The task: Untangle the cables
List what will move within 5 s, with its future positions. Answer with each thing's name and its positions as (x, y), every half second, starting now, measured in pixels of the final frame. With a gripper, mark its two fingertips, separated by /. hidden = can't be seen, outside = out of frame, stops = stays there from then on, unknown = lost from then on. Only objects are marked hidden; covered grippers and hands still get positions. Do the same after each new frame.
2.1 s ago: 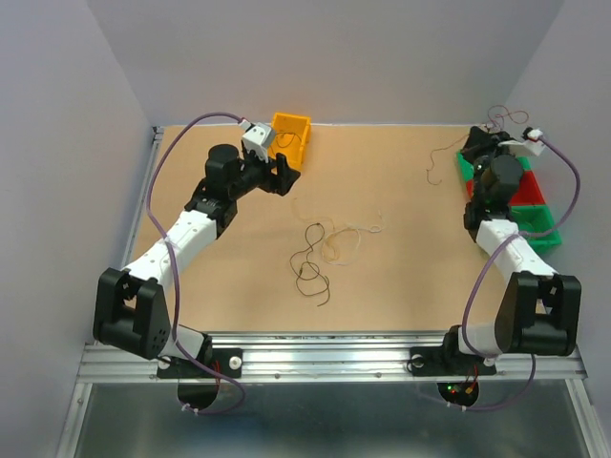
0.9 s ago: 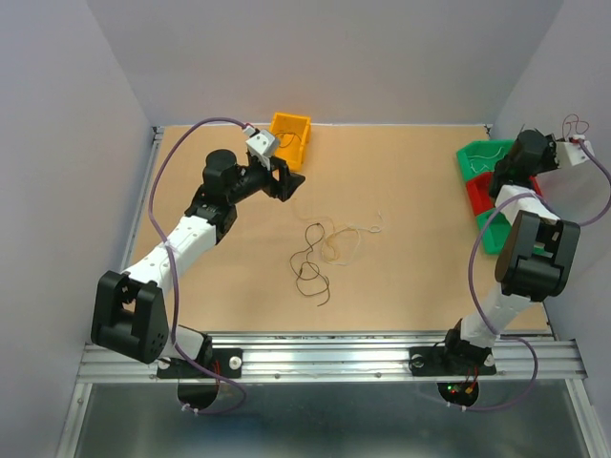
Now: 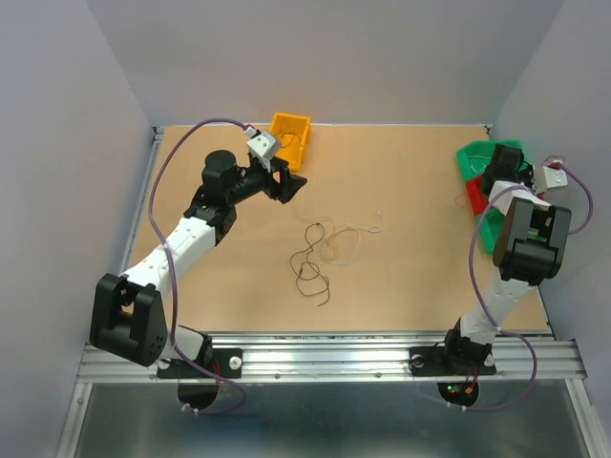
red cable: (520, 179) (505, 188) (495, 192) (497, 193) (497, 194) (497, 194) (498, 193) (501, 192) (504, 191) (512, 192) (514, 193)
robot's right gripper: (533, 195)/(533, 195) (521, 195)/(521, 195) (502, 200)/(502, 203) (512, 187)/(512, 203) (520, 176)/(521, 192) (449, 178)/(467, 198) (439, 195)/(457, 211) (444, 206)/(444, 206) (465, 194)/(465, 194) (500, 185)/(500, 185) (504, 187)/(505, 191)

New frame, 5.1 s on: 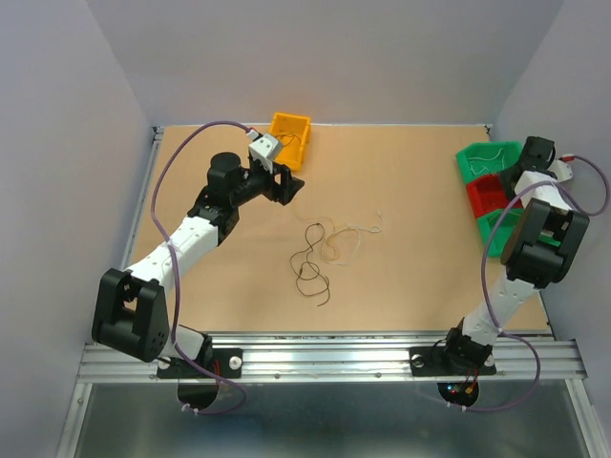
white cable: (347, 240) (347, 240) (347, 240) (347, 240) (347, 240) (347, 240) (349, 238) (348, 234) (344, 231) stops
robot's left gripper: (285, 168)/(304, 182) (285, 167)/(304, 181) (286, 167)/(305, 182) (304, 180)/(320, 198) (336, 204)/(349, 221) (343, 212)/(352, 224) (350, 223)/(350, 223) (350, 211)/(350, 211) (347, 210)/(347, 210) stops
robot's right gripper: (505, 182)/(509, 192) (510, 178)/(514, 189) (458, 168)/(475, 188) (372, 193)/(394, 194) (382, 198)/(404, 201) (385, 196)/(408, 200) (387, 195)/(409, 198) (364, 207)/(379, 203) (350, 211)/(359, 201) (355, 208)/(366, 197) (347, 227)/(354, 207)

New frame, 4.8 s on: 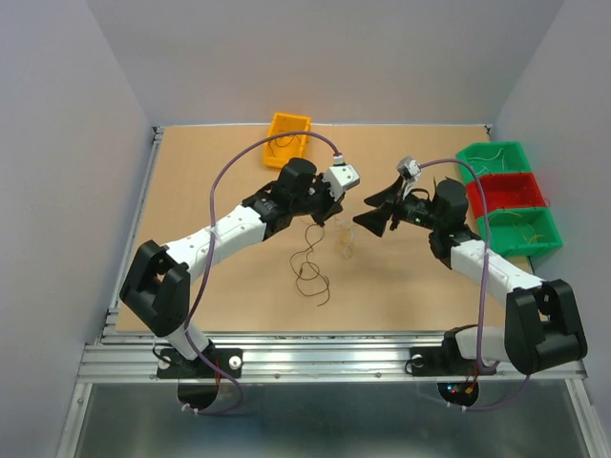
white cable: (344, 230) (343, 226) (336, 221) (325, 219) (339, 198) (393, 132) hidden (535, 141) (535, 141) (536, 144) (510, 153)
robot's left gripper: (342, 209)/(342, 209) (346, 213)/(346, 213) (337, 200)/(337, 200) (320, 186)/(320, 186) (309, 177)/(309, 177) (278, 162)/(294, 171) (283, 164)/(297, 173) (284, 166)/(298, 175) stops
robot's right gripper: (352, 219)/(361, 202) (338, 238)/(343, 220) (329, 240)/(329, 234) (329, 236)/(329, 233) (332, 221)/(332, 221) (413, 136)/(413, 136) (480, 126)/(480, 126) (508, 133)/(508, 133) (512, 137)/(512, 137) (517, 143)/(517, 143) (491, 145)/(491, 145)

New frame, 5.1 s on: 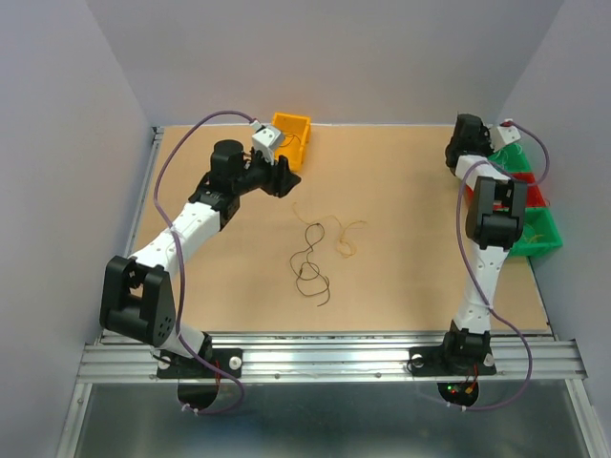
white cable: (503, 156) (495, 163) (491, 165) stops
yellow cable: (338, 234) (338, 234) (338, 234) (338, 234) (338, 234) (338, 234) (344, 233) (359, 230) (366, 250) stops
robot's left gripper: (288, 169)/(301, 178) (288, 171)/(301, 180) (290, 172)/(303, 181) (303, 179)/(315, 191) (334, 212)/(350, 231) (333, 227)/(348, 247) (342, 240)/(342, 240) (364, 231)/(364, 231) (328, 212)/(339, 226) (312, 186)/(325, 198) (312, 186)/(326, 199)
robot's right gripper: (489, 149)/(489, 149) (490, 150)/(493, 160) (504, 119)/(511, 147) (469, 125)/(486, 147) (424, 158)/(449, 167) (427, 160)/(453, 169) (435, 159)/(462, 169) (415, 187)/(439, 188) (376, 223)/(398, 220) (347, 246)/(372, 239) (362, 245)/(362, 245)

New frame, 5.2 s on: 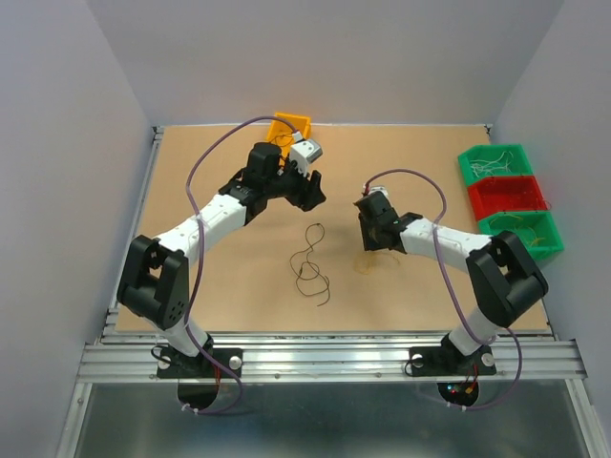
yellow cable: (368, 250) (368, 250) (369, 247) (411, 231) hidden hidden hidden hidden (511, 230) stops
robot's left gripper: (312, 186)/(326, 199) (312, 185)/(326, 198) (311, 187)/(324, 200) (312, 188)/(325, 200) (312, 188)/(325, 201) (311, 194)/(324, 205) (311, 193)/(324, 205) (311, 194)/(324, 206) (311, 194)/(324, 206) (300, 178)/(315, 189) (284, 209)/(304, 227)
robot's right gripper: (367, 242)/(379, 240) (363, 243)/(393, 240) (358, 254)/(371, 252) (413, 230)/(413, 230) (527, 224)/(527, 224) (564, 238)/(564, 238) (548, 230)/(548, 230) (524, 234)/(524, 234) (521, 203)/(532, 231) (369, 206)/(395, 204) (359, 214)/(388, 210)

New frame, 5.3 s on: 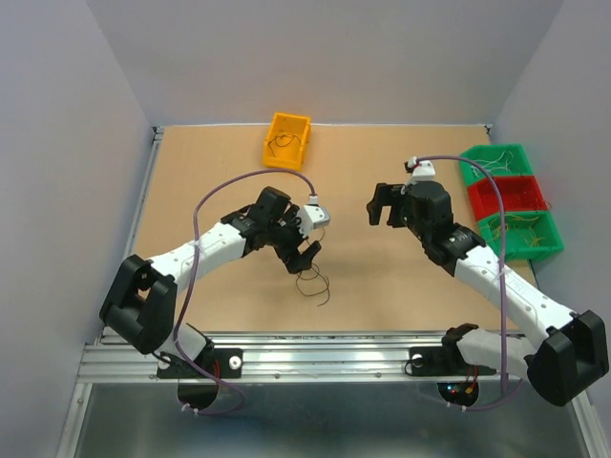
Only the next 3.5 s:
black cable: (311, 265) (311, 265) (316, 263) (289, 165) (286, 135) stops
robot's left gripper: (297, 241)/(309, 266) (303, 247)/(315, 271) (317, 256)/(317, 256) (284, 143)/(284, 143) (285, 115)/(285, 115) (281, 136)/(281, 137) (263, 110)/(286, 126) (230, 179)/(260, 192)
robot's right gripper: (369, 204)/(399, 202) (375, 204)/(406, 205) (385, 207)/(416, 208) (388, 205)/(420, 207) (388, 206)/(420, 208) (386, 208)/(418, 210) (388, 208)/(420, 211) (399, 214)/(430, 215)

